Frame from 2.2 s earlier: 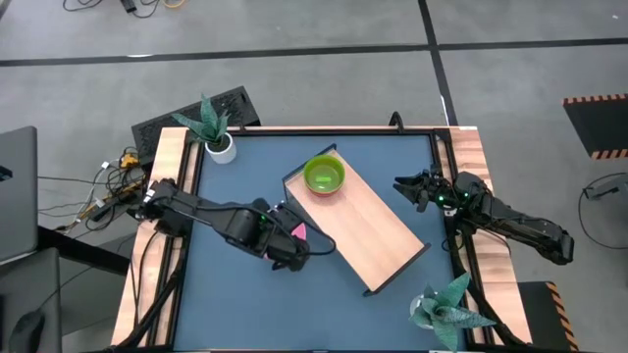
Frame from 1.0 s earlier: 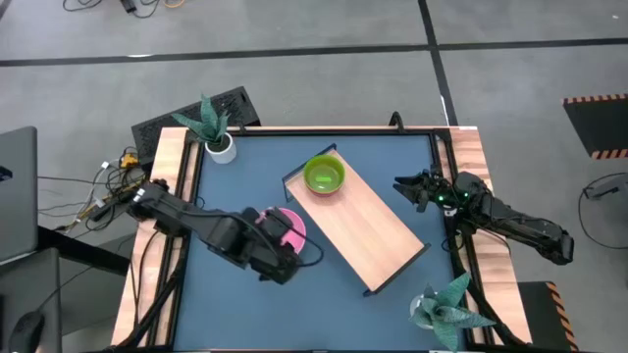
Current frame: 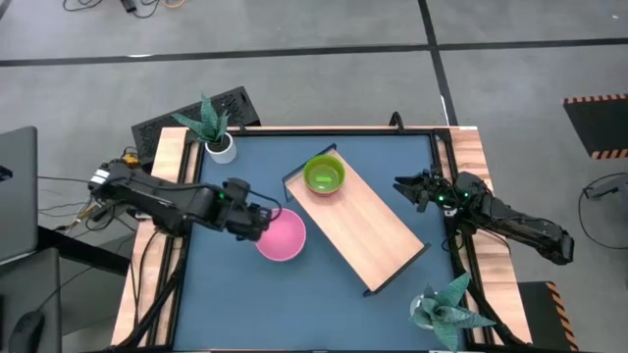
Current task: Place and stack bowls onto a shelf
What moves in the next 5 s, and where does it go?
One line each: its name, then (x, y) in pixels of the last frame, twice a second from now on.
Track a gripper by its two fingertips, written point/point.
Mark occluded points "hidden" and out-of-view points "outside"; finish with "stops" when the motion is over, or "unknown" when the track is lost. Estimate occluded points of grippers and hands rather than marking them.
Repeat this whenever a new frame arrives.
pink bowl: (281, 234) (280, 234) (280, 234) (285, 233) (286, 234) (310, 230) (335, 227) (357, 225) (359, 230) (353, 228) (354, 224)
robot's left gripper: (245, 206)/(257, 210) (257, 215)/(267, 221) (261, 215)/(269, 219) (265, 219)/(266, 219) (267, 221)/(267, 221) (292, 217)/(292, 217) (316, 206)/(316, 206) (337, 213)/(337, 213) (340, 221)/(340, 221) (332, 218)/(332, 218) (334, 215)/(334, 215)

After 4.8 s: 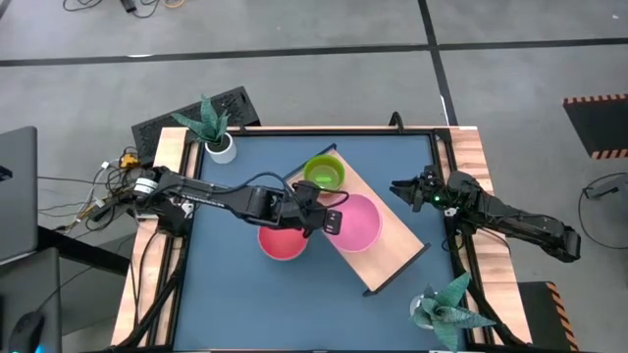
pink bowl: (352, 223) (358, 225) (366, 224) (371, 220) stops
robot's left gripper: (332, 212)/(332, 212) (337, 215)/(337, 215) (342, 209)/(345, 211) (340, 208)/(349, 212) (335, 218)/(342, 224) (302, 207)/(309, 214) (266, 201)/(276, 207) (256, 216)/(265, 223) (256, 221)/(264, 227) (264, 224)/(264, 224) (277, 222)/(277, 222)
robot's right gripper: (391, 189)/(393, 184) (391, 189)/(394, 184) (391, 189)/(393, 184) (391, 189)/(393, 184) (391, 189)/(392, 185) (425, 164)/(421, 155) (466, 164)/(460, 151) (459, 168)/(454, 156) stops

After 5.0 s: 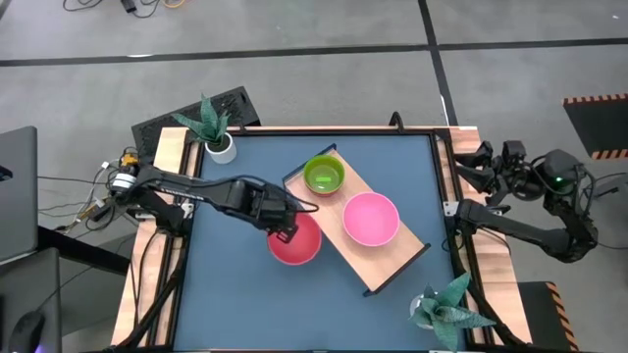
red bowl: (293, 238) (309, 231) (332, 211) (350, 199) (362, 201) (370, 206) (371, 208) (372, 210) stops
robot's left gripper: (277, 222)/(277, 222) (289, 217)/(289, 217) (310, 198)/(310, 198) (326, 183)/(326, 183) (339, 190)/(339, 190) (349, 196)/(349, 196) (351, 187)/(351, 187) (351, 199)/(351, 199) (349, 200)/(349, 200) (347, 195)/(352, 198) (347, 185)/(355, 191)

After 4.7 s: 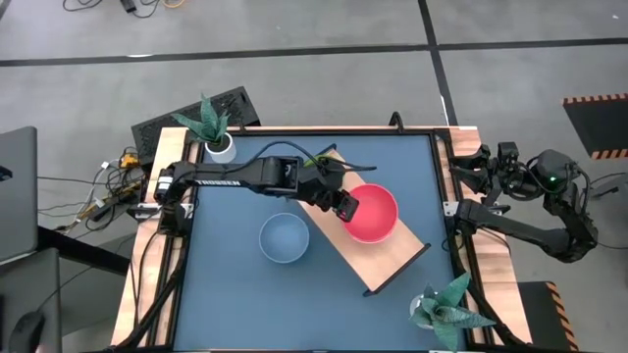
robot's left gripper: (345, 196)/(353, 200) (349, 180)/(357, 185) (366, 171)/(366, 171) (363, 159)/(363, 159) (372, 167)/(372, 167) (372, 169)/(372, 169) (369, 169)/(369, 169) (374, 165)/(374, 165) (375, 180)/(375, 180) (376, 179)/(376, 179) (370, 176)/(371, 178)

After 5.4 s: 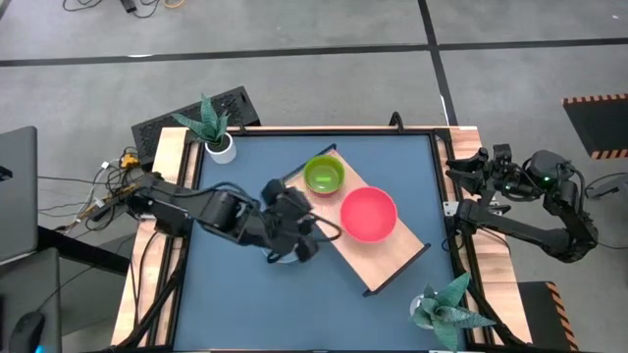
robot's left gripper: (319, 207)/(323, 215) (287, 240)/(293, 249) (280, 248)/(286, 255) (264, 233)/(271, 238) (269, 215)/(275, 220) (269, 209)/(275, 214) (274, 212)/(279, 218) (273, 215)/(279, 220) (275, 218)/(278, 222) (278, 221)/(278, 221) (282, 219)/(282, 220)

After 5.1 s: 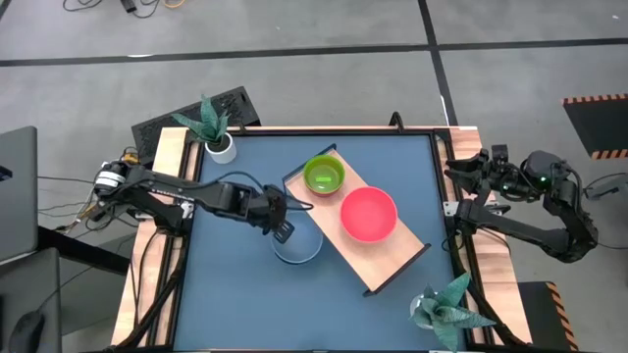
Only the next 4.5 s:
blue bowl: (296, 236) (306, 231) (316, 227) (332, 218) (351, 206) (358, 203) (362, 201) (361, 201) (361, 204) (360, 208)
robot's left gripper: (284, 219)/(284, 219) (282, 219)/(282, 219) (294, 222)/(294, 222) (316, 188)/(316, 188) (333, 183)/(333, 183) (340, 189)/(340, 189) (342, 181)/(342, 181) (344, 182)/(344, 182) (339, 185)/(339, 185) (340, 189)/(341, 189)

